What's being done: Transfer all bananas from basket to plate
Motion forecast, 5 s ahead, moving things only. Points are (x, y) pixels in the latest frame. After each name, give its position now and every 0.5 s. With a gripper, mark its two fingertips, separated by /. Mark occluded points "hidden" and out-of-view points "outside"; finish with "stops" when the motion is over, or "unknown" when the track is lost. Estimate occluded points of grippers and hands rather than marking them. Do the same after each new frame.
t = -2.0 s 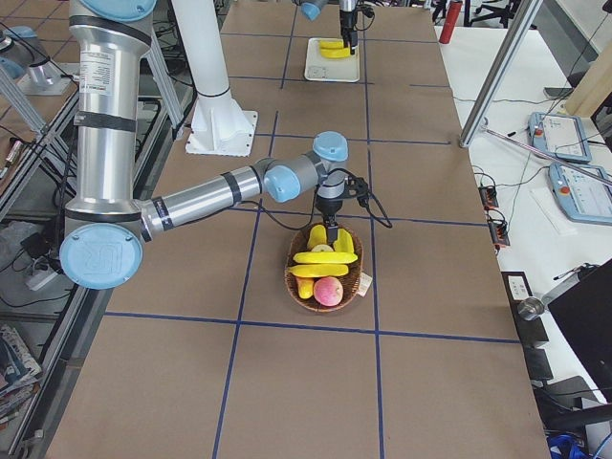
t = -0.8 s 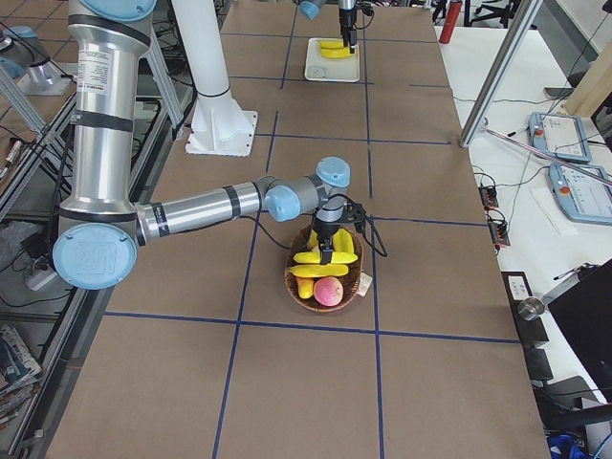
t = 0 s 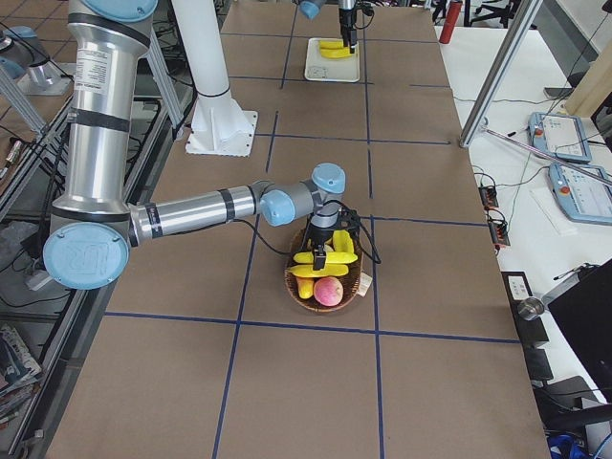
yellow banana: (325, 257) (327, 256) (329, 256) (326, 250) (331, 220) (341, 178) (338, 144) (330, 113) (326, 98) (323, 93) (321, 91)
robot's left gripper: (346, 48)/(352, 54) (346, 48)/(352, 54) (346, 47)/(352, 54) (346, 47)/(351, 54) (346, 48)/(351, 54) (349, 49)/(354, 55) (352, 56)/(358, 60) (348, 67)/(355, 65) (338, 80)/(345, 73) (336, 86)/(344, 79) (329, 95)/(336, 88)
robot's right gripper: (312, 247)/(314, 268) (312, 249)/(314, 264) (313, 250)/(315, 261) (313, 245)/(315, 256) (309, 227)/(310, 238) (327, 174)/(330, 184) (323, 127)/(326, 135) (315, 108)/(317, 116) (312, 97)/(314, 105) (308, 91)/(310, 99) (307, 89)/(310, 97)

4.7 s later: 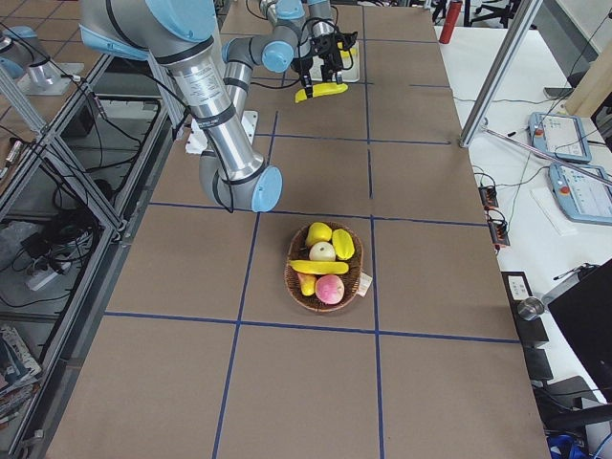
yellow banana: (321, 91) (321, 91) (321, 91) (327, 86) (334, 81) (338, 69) (342, 55) (341, 55) (339, 57) stops
robot's left gripper: (333, 92)/(341, 85) (327, 96)/(334, 90) (329, 97)/(332, 95) (332, 97)/(335, 94) (343, 89)/(346, 89) (342, 70)/(344, 73) (346, 56)/(348, 61) stops
robot's right gripper: (307, 89)/(310, 97) (307, 89)/(310, 97) (307, 89)/(310, 97) (304, 78)/(309, 96) (299, 78)/(305, 97) (296, 87)/(302, 106) (297, 94)/(302, 113) stops

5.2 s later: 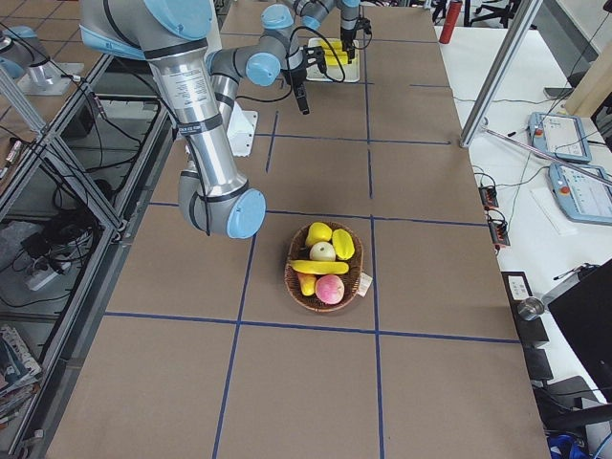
yellow banana: (318, 267) (318, 267) (318, 267) (318, 267) (318, 267) (318, 267) (318, 267) (319, 267) (319, 268) (320, 264) (330, 252)
robot's right gripper: (303, 95)/(307, 114) (307, 113)/(310, 131) (310, 139)/(315, 157) (317, 170)/(325, 192) (320, 211)/(328, 237) (316, 240)/(322, 268) (309, 256)/(313, 283) (305, 255)/(309, 282) (301, 256)/(305, 283) (303, 263)/(306, 276) (314, 251)/(317, 263)

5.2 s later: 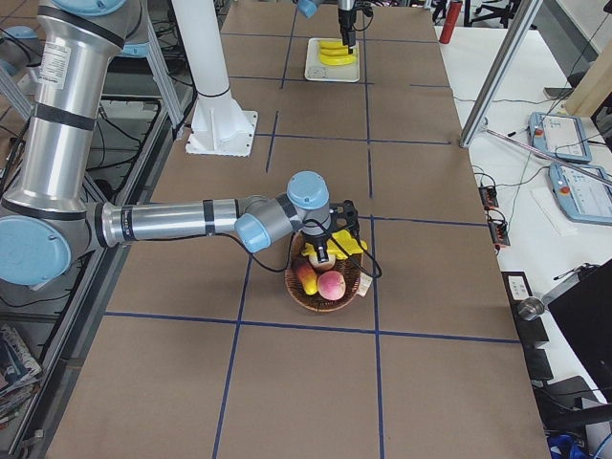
yellow banana: (335, 248) (354, 200) (354, 164) (351, 129) (348, 97) (346, 95) (345, 94) (343, 93) (342, 94) (342, 95) (342, 89)
robot's left gripper: (346, 46)/(351, 54) (348, 48)/(353, 56) (347, 59)/(353, 66) (351, 69)/(359, 70) (349, 80)/(359, 76) (351, 85)/(363, 79) (351, 95)/(363, 88) (348, 98)/(360, 91) (350, 101)/(354, 98) stops
robot's right gripper: (319, 246)/(322, 257) (341, 194)/(344, 206) (346, 139)/(348, 149) (337, 111)/(340, 120) (333, 99)/(335, 108) (329, 98)/(332, 106) (328, 95)/(330, 104) (327, 94)/(330, 102) (326, 94)/(329, 103) (324, 87)/(329, 103) (320, 82)/(326, 102)

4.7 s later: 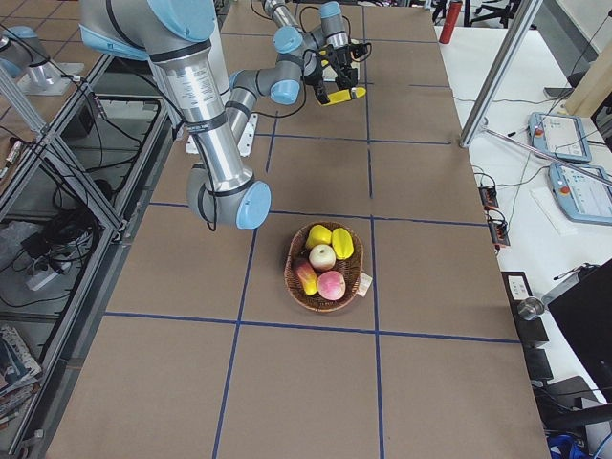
yellow banana: (343, 96) (340, 83) (337, 71) stops
robot's left gripper: (350, 101)/(354, 100) (353, 86)/(356, 87) (346, 71)/(348, 74) (341, 65)/(344, 69) (343, 54)/(349, 64) (354, 28)/(357, 37) (356, 2)/(356, 11) outside/(349, 2) outside/(343, 3) outside/(341, 5) outside
robot's right gripper: (322, 82)/(328, 102) (321, 85)/(327, 105) (323, 89)/(329, 109) (324, 89)/(329, 109) (330, 97)/(334, 117) (346, 135)/(354, 154) (363, 189)/(375, 213) (355, 250)/(363, 281) (345, 268)/(351, 300) (347, 269)/(352, 302) (348, 274)/(353, 307)

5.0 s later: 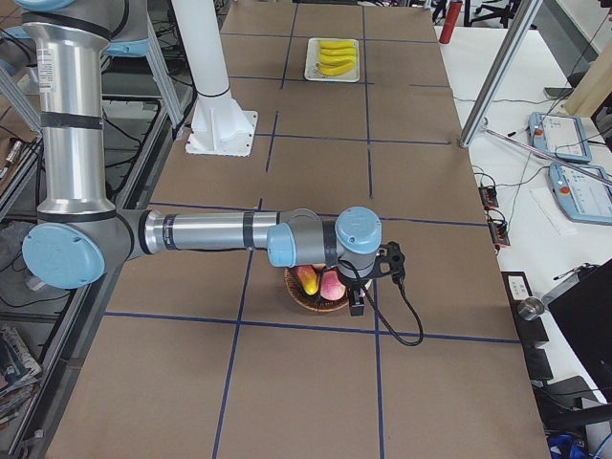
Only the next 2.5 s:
robot's right gripper: (348, 274)/(353, 307) (349, 278)/(353, 311) (345, 284)/(345, 319) stops

